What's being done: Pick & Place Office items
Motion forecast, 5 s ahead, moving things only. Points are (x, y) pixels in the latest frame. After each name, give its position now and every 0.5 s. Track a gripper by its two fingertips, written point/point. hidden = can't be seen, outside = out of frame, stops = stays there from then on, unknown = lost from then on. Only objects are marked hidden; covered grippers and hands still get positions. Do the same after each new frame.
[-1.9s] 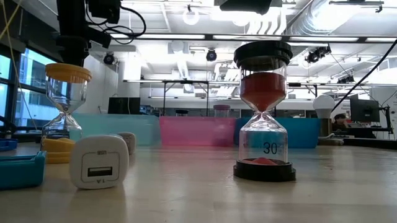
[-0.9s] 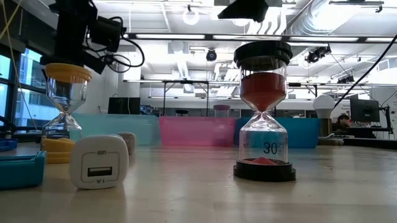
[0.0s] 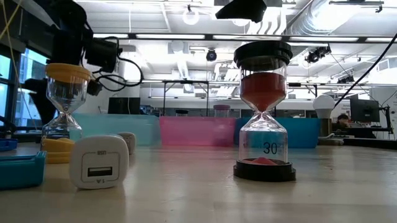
small black item: hidden hidden hidden hidden hidden (60, 99) (92, 77) hidden hidden hidden hidden
robot's left gripper: (65, 117)/(51, 121) (65, 124)/(49, 130) (62, 132)/(50, 138) (59, 135)/(48, 138) (49, 130)/(41, 133) (56, 89)/(51, 91) (120, 79)/(121, 81) (124, 112)/(126, 114) (121, 116)/(126, 120) (121, 103)/(123, 108) (126, 68)/(129, 65)
robot's right gripper: outside/(215, 16) outside/(215, 15) outside/(215, 13) outside/(215, 13) outside/(216, 16) outside/(217, 16) outside/(212, 21) (209, 1)/(208, 31) (210, 1)/(208, 31) (213, 6)/(210, 34) (211, 7)/(208, 37)

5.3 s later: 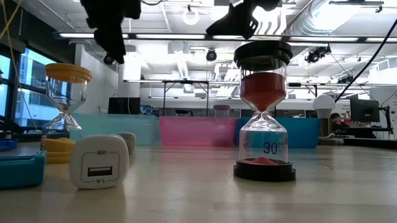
robot's left gripper: (121, 60)/(122, 54) (117, 45)/(114, 37) (120, 38)/(118, 30) (120, 38)/(119, 29) (122, 36)/(121, 28) (122, 36)/(121, 28) (126, 34)/(124, 25) (126, 34)/(125, 26) (129, 37)/(128, 30) (129, 37)/(128, 30) (132, 35)/(132, 26)
robot's right gripper: outside/(207, 32) outside/(207, 29) outside/(200, 19) outside/(251, 12) (359, 33)/(367, 52) outside outside outside outside outside outside

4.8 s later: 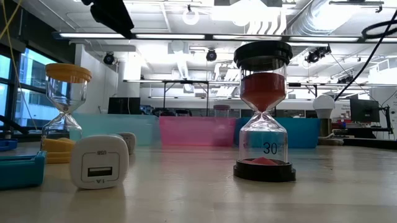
hourglass with black caps: hidden hidden hidden hidden hidden (221, 64) (216, 84) (216, 101) (219, 116) (220, 125) (220, 126)
robot's left gripper: (131, 36)/(130, 28) (132, 34)/(132, 26) (132, 34)/(132, 26) (132, 36)/(130, 29) (125, 51)/(121, 48) (122, 56)/(116, 54) (120, 57)/(113, 55) (117, 59)/(110, 59) (117, 60)/(110, 58) (112, 59)/(103, 56) (104, 68)/(94, 68)
robot's right gripper: outside outside outside (393, 55)/(396, 68) (269, 28)/(273, 39) (215, 59)/(221, 63) (208, 93)/(215, 95) (213, 98)/(220, 100) (215, 109)/(221, 111) (218, 116)/(225, 117) (209, 113)/(219, 115)

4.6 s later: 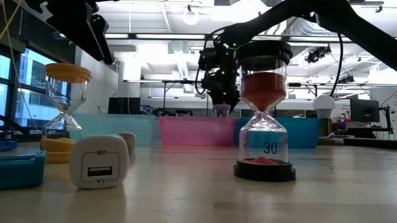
robot's left gripper: (111, 60)/(101, 58) (104, 68)/(93, 68) (104, 68)/(94, 68) (65, 71)/(37, 59) (28, 79)/outside (37, 84)/outside (22, 103)/outside (17, 119)/outside (25, 125)/outside (21, 133)/outside (23, 143)/outside
robot's right gripper: (216, 116)/(225, 117) (210, 112)/(220, 113) (212, 80)/(222, 81) (216, 52)/(224, 59) (215, 36)/(220, 43) (211, 18)/(216, 28) (223, 46)/(228, 51) (212, 40)/(217, 48) (212, 40)/(217, 48) (211, 39)/(216, 47) (208, 38)/(214, 47)

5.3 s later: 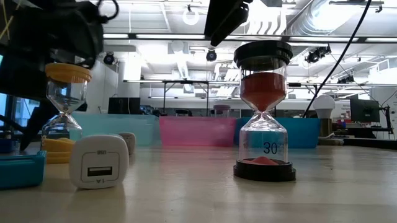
dark blue stapler: (6, 146) (14, 131) (21, 116) (52, 112) (89, 111) (126, 110) hidden hidden hidden hidden hidden
robot's left gripper: (13, 153)/outside (17, 149)/outside (32, 119)/(10, 117) (78, 82)/(64, 79) (122, 87)/(115, 86) (128, 107)/(121, 105) (129, 111)/(119, 109) (114, 88)/(102, 84) (103, 58)/(90, 49) (104, 57)/(92, 46) (104, 56)/(92, 43)
robot's right gripper: (208, 38)/(214, 46) (208, 38)/(213, 46) (208, 38)/(213, 46) (209, 37)/(214, 46) (214, 24)/(216, 36) (215, 25)/(216, 37) (229, 51)/(228, 57) (257, 48)/(252, 52) (283, 39)/(280, 33) outside outside

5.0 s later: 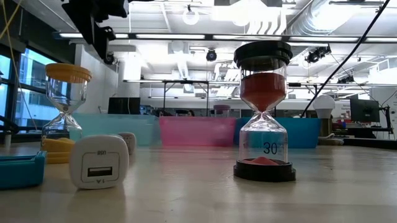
robot's left gripper: (104, 56)/(92, 43) (108, 54)/(96, 41) (111, 53)/(100, 40) (117, 52)/(108, 39) (124, 51)/(116, 38) stops

